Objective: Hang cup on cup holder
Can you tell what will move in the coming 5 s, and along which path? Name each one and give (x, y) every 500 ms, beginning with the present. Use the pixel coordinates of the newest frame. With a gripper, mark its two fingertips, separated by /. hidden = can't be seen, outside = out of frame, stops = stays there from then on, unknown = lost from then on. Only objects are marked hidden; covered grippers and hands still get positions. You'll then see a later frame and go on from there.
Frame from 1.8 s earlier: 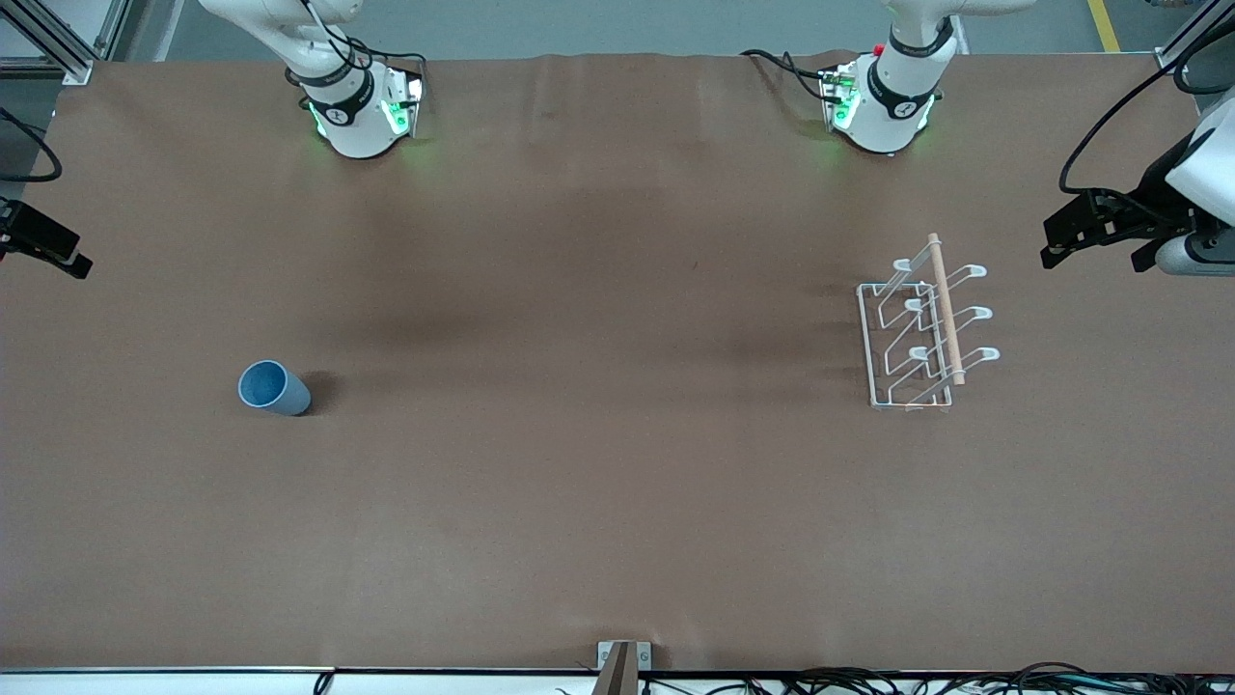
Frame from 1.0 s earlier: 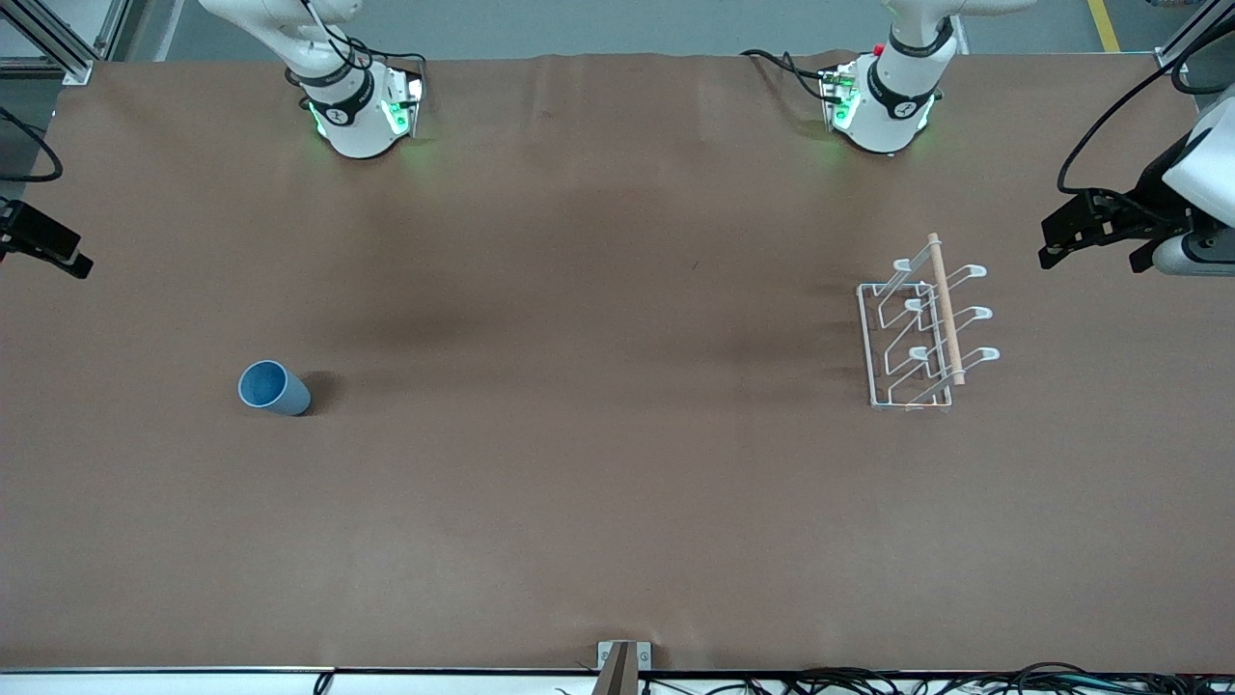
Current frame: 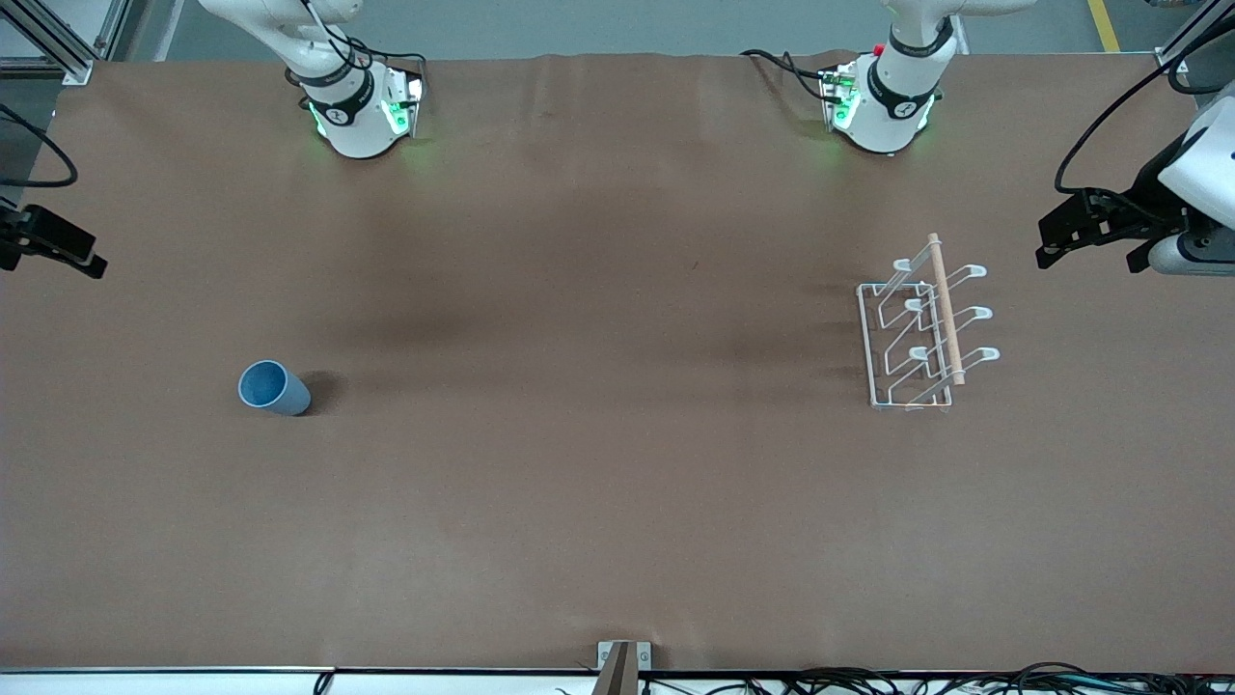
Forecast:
blue cup: (274, 388) (274, 388) (274, 388) (274, 388) (272, 390) (248, 387) (300, 365) (423, 324) (541, 281) (617, 258) (638, 257)
robot's left gripper: (1043, 262)/(1127, 266) (1044, 262)/(1128, 266) (1044, 263)/(1128, 266) (1043, 263)/(1127, 266) (1044, 263)/(1128, 266) (1046, 263)/(1130, 266) (1058, 264)/(1141, 265) (1063, 263)/(1148, 265) (991, 240)/(1072, 250) (965, 244)/(1047, 265) (885, 231)/(954, 275)
robot's right gripper: (20, 263)/(99, 271) (132, 343)/(197, 338) (176, 400)/(233, 391) (210, 401)/(261, 392) (238, 398)/(254, 395) (224, 394)/(226, 393) (263, 370)/(266, 369) (406, 336)/(408, 335) (536, 271)/(538, 270) (619, 258)/(620, 258) (626, 255)/(626, 255)

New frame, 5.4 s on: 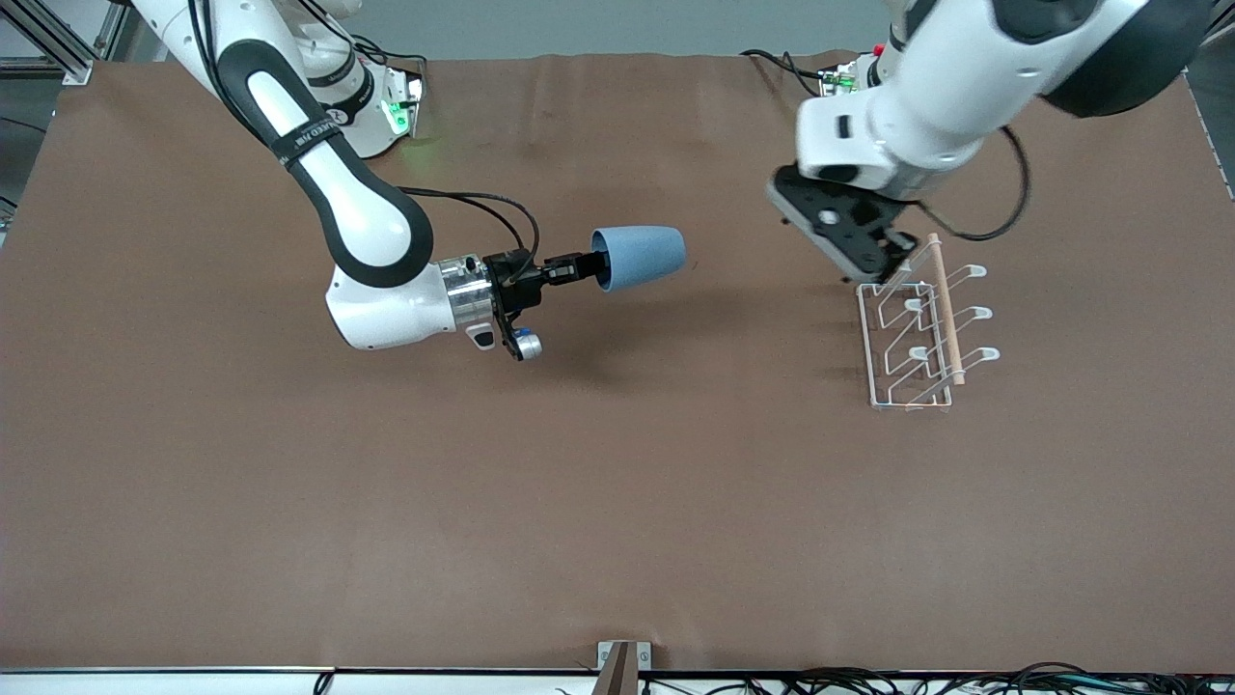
blue cup: (639, 257) (639, 259) (641, 257) (644, 259) (646, 258) (653, 257) (757, 266) (876, 295) (925, 316) (942, 335) (928, 352)
robot's left gripper: (791, 223)/(847, 275) (701, 209)/(742, 267) (665, 205)/(698, 265) (632, 227)/(652, 287) (621, 238)/(637, 288) (628, 234)/(644, 284) (741, 250)/(755, 298) (858, 280)/(870, 328) (932, 303)/(938, 352) (948, 318)/(946, 366) (952, 327)/(950, 373)
robot's right gripper: (626, 254)/(627, 254) (626, 256)/(628, 256) (629, 254)/(630, 254) (631, 254)/(632, 254) (630, 254)/(630, 254) (626, 253)/(635, 253) (520, 308)/(539, 306) (331, 349)/(367, 354) (114, 343)/(172, 346) (2, 265)/(75, 273) (8, 230)/(84, 241)

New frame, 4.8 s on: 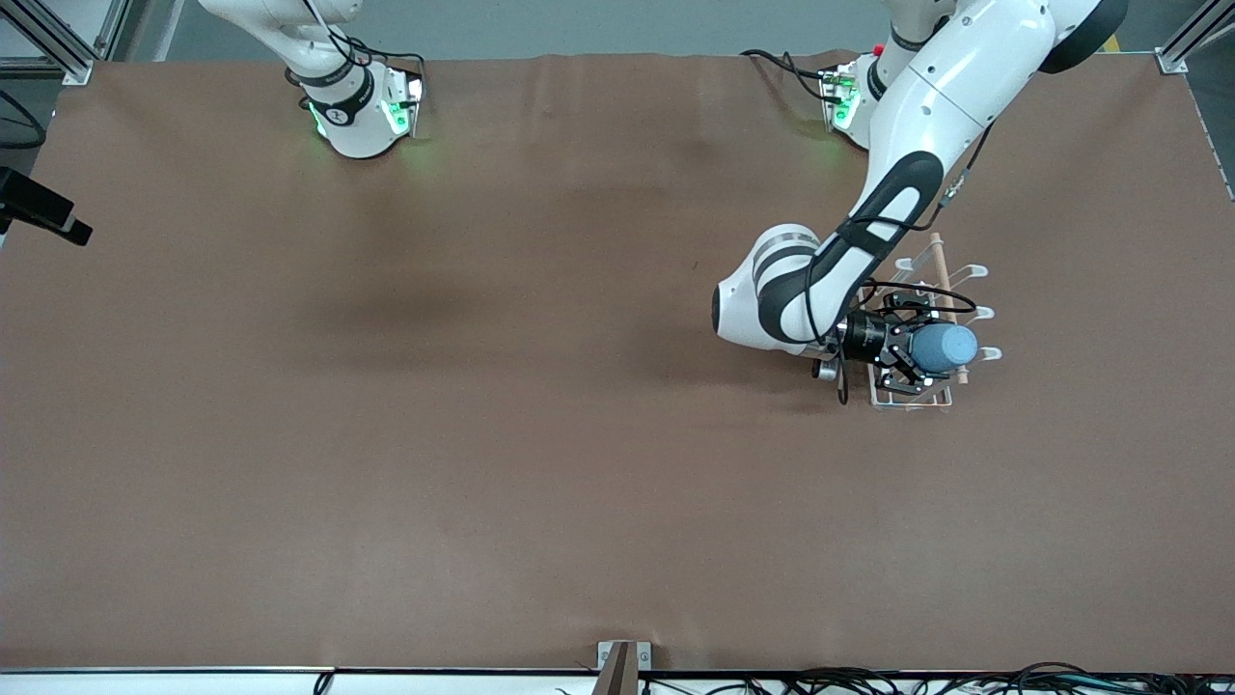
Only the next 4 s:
blue cup: (940, 347) (908, 360) (898, 363) stops
robot's left gripper: (954, 328)/(951, 375) (940, 312)/(952, 364) (948, 315)/(975, 365) (967, 312)/(1040, 335) (1027, 295)/(1110, 299) (1059, 256)/(1143, 256) (1072, 240)/(1157, 238) (1078, 241)/(1160, 237) (1067, 247)/(1148, 244)
robot's right gripper: (11, 227)/(85, 238) outside/(78, 241) outside/(81, 242) outside/(77, 246) outside/(73, 254) outside/(74, 254) outside/(77, 254) stops

